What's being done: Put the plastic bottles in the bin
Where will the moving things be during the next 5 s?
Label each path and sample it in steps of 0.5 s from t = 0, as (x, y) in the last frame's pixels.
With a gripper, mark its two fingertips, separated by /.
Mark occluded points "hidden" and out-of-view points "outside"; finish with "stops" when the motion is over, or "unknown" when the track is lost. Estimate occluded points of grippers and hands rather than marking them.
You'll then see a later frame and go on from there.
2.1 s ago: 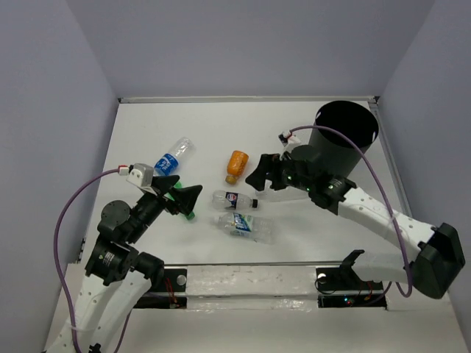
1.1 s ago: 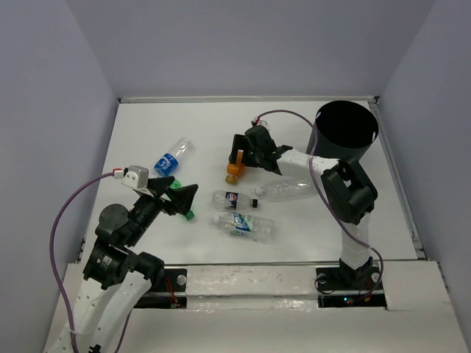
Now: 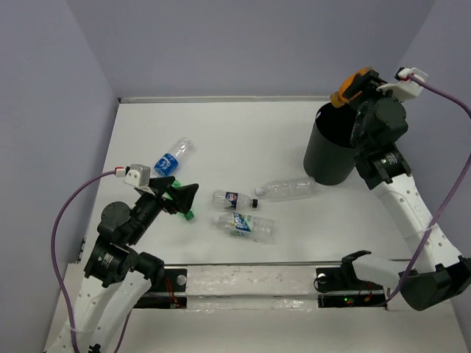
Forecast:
green bottle: (178, 199) (178, 199) (178, 199) (180, 199) (243, 159) (339, 98) (343, 129) hidden hidden hidden hidden
robot's left gripper: (175, 176)/(198, 183) (170, 175)/(194, 179) (121, 183)/(144, 170) (118, 185)/(139, 171) (120, 184)/(142, 171) (137, 178)/(161, 171) (146, 176)/(170, 171) (157, 171)/(183, 166) (155, 164)/(181, 161) (159, 164)/(183, 164) (163, 168)/(179, 168)
robot's right gripper: (356, 74)/(375, 84) (313, 101)/(341, 105) (196, 177)/(216, 166) (168, 193)/(186, 183) (180, 191)/(193, 184) (335, 87)/(354, 94) (341, 100)/(368, 111) (274, 117)/(296, 114) (240, 172)/(257, 166) (242, 175)/(258, 167) (240, 178)/(256, 170)

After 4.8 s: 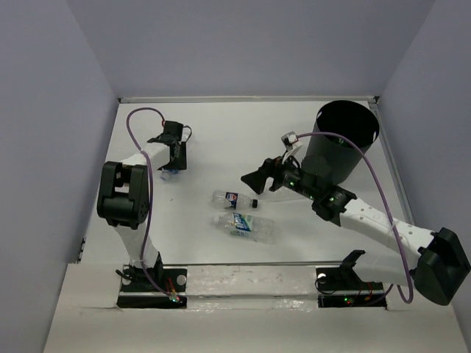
clear bottle with blue label: (175, 156) (184, 150) (198, 155) (219, 162) (242, 140) (330, 120) hidden (330, 143) (330, 143) (330, 143) hidden
unlabelled clear bottle: (287, 189) (287, 189) (287, 189) (287, 189) (287, 189) (287, 189) (287, 189) (287, 189) (287, 191) (292, 184) (305, 138)
robot's left gripper: (163, 169)/(179, 169) (166, 168)/(182, 167) (185, 179)/(201, 178) (200, 186)/(214, 188) (195, 178)/(216, 183) (178, 170)/(201, 176) stops
robot's right gripper: (241, 177)/(257, 169) (236, 177)/(252, 170) (216, 162)/(233, 158) (206, 158)/(215, 157) (235, 128)/(246, 126) (347, 92)/(364, 98) (332, 100)/(363, 105) (276, 172)/(298, 159) (272, 192)/(287, 175) (273, 194)/(283, 182) (275, 153)/(289, 143)

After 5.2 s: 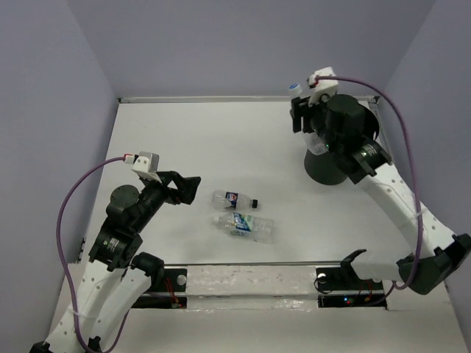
unlabelled clear bottle: (309, 121) (341, 107) (339, 132) stops
small Pepsi bottle: (234, 200) (234, 200) (234, 200) (234, 200) (234, 200) (238, 190) (256, 146) (348, 101) (353, 122) (343, 137) hidden
robot's left gripper: (177, 171)/(200, 176) (177, 171)/(200, 177) (177, 171)/(200, 177) (174, 172)/(198, 176) (163, 171)/(189, 173) (162, 171)/(188, 173) (163, 172)/(189, 173) (164, 172)/(189, 174) (165, 172)/(190, 174) (166, 172)/(192, 175) (159, 171)/(185, 172)
robot's right gripper: (293, 110)/(313, 104) (340, 88)/(360, 94) (348, 87)/(376, 98) (247, 163)/(266, 150) (226, 207)/(239, 188) (220, 202)/(228, 187) (235, 146)/(249, 134) (342, 82)/(363, 85) (358, 96)/(380, 100) (345, 100)/(373, 103) (228, 196)/(241, 175)

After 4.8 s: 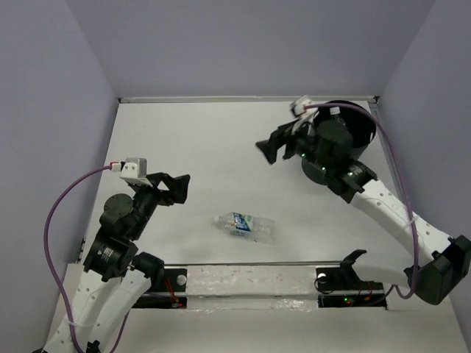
clear bottle with green-blue label: (245, 226) (248, 227) (255, 200) (278, 145) (349, 109) (353, 113) (349, 116) (357, 109) (353, 121) stops
robot's right gripper: (258, 141)/(279, 127) (227, 235)/(236, 213) (224, 220)/(231, 205) (274, 102)/(295, 95) (349, 82)/(371, 85) (355, 85)/(377, 88) (347, 94)/(368, 97) (355, 82)/(378, 84) (343, 104)/(364, 103) (337, 100)/(367, 101) (346, 100)/(347, 100)

